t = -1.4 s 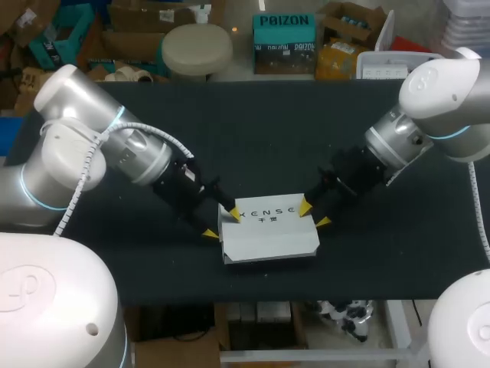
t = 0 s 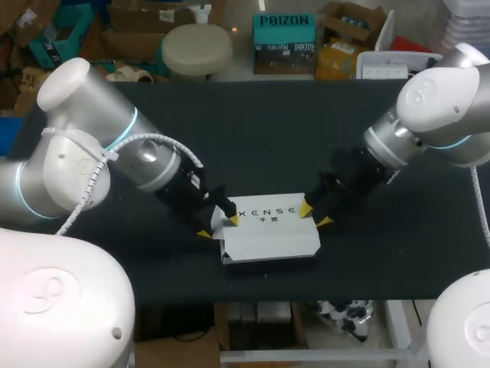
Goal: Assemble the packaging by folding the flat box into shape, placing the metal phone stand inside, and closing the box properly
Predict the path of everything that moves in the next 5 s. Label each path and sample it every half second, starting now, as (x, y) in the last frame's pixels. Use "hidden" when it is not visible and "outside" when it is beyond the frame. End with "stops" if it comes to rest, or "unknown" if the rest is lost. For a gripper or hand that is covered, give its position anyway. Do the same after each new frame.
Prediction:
robot's left gripper: (219, 225) (215, 226) (212, 224) (212, 219) (217, 221) (219, 224) (218, 227) (217, 231) (220, 235) stops

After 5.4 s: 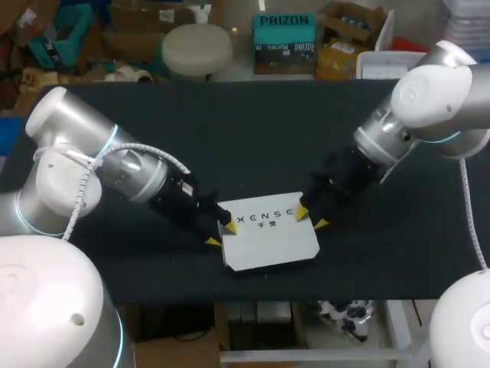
white cardboard box: (269, 232) (268, 225) (266, 221) (265, 218) (263, 217) (261, 219) (259, 224) stops
robot's left gripper: (224, 233) (224, 225) (220, 219) (219, 214) (217, 214) (217, 216) (217, 223) (218, 227) (217, 228) stops
robot's right gripper: (309, 220) (310, 216) (307, 212) (306, 209) (305, 208) (304, 209) (301, 212) stops

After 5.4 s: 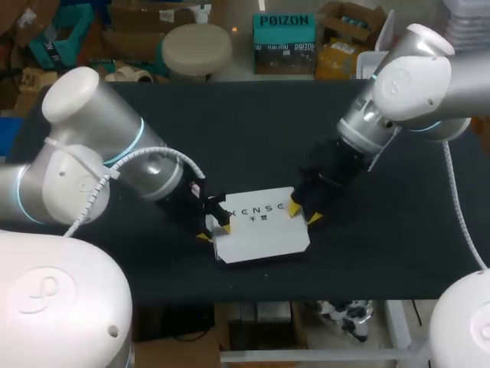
robot's left gripper: (215, 229) (216, 231) (217, 231) (217, 226) (217, 222) (217, 217) (217, 214) (218, 209) (217, 204) (216, 200) (215, 195)
robot's right gripper: (304, 215) (303, 217) (302, 217) (302, 214) (302, 211) (302, 208) (301, 205) (300, 201) (300, 196) (299, 192) (297, 188)

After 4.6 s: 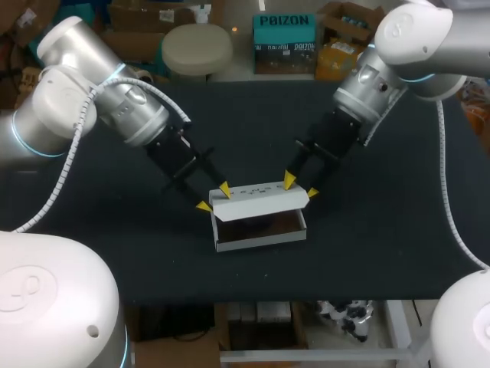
white cardboard box: (259, 216) (260, 215) (258, 210) (256, 208) (254, 206) (254, 206) (255, 207) (260, 208) stops
robot's left gripper: (215, 199) (215, 194) (213, 186) (210, 180) (207, 180) (205, 180) (210, 189) (218, 202) (220, 205) (219, 201) (216, 198)
robot's right gripper: (298, 191) (297, 187) (296, 184) (295, 184) (293, 185) (294, 184) (295, 185) (296, 185) (296, 186) (297, 185) (301, 181)

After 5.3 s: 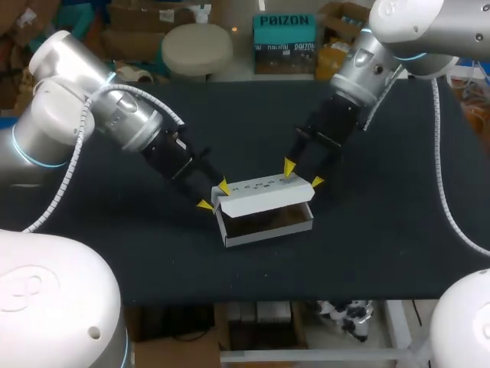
robot's left gripper: (216, 197) (214, 186) (212, 182) (212, 189) (216, 200) (219, 204) (216, 205) (214, 209) (216, 210) stops
robot's right gripper: (301, 180) (300, 173) (299, 171) (303, 175) (305, 183) (305, 188) (308, 198) (304, 202) (305, 206) (306, 203) (308, 199)

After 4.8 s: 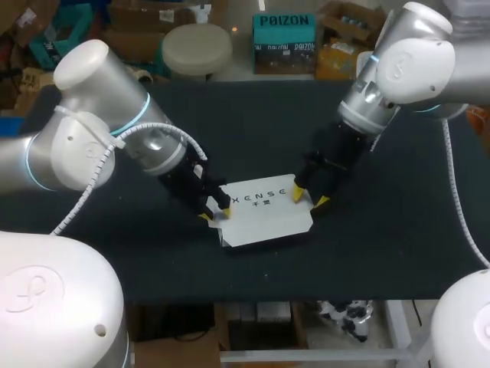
robot's left gripper: (217, 211) (219, 212) (221, 215) (221, 214) (221, 213) (221, 214) (222, 208) (222, 203) (223, 201) (223, 200) (222, 197)
robot's right gripper: (309, 199) (307, 201) (305, 204) (304, 204) (305, 203) (305, 204) (306, 202) (306, 198) (306, 196) (306, 192) (305, 187)

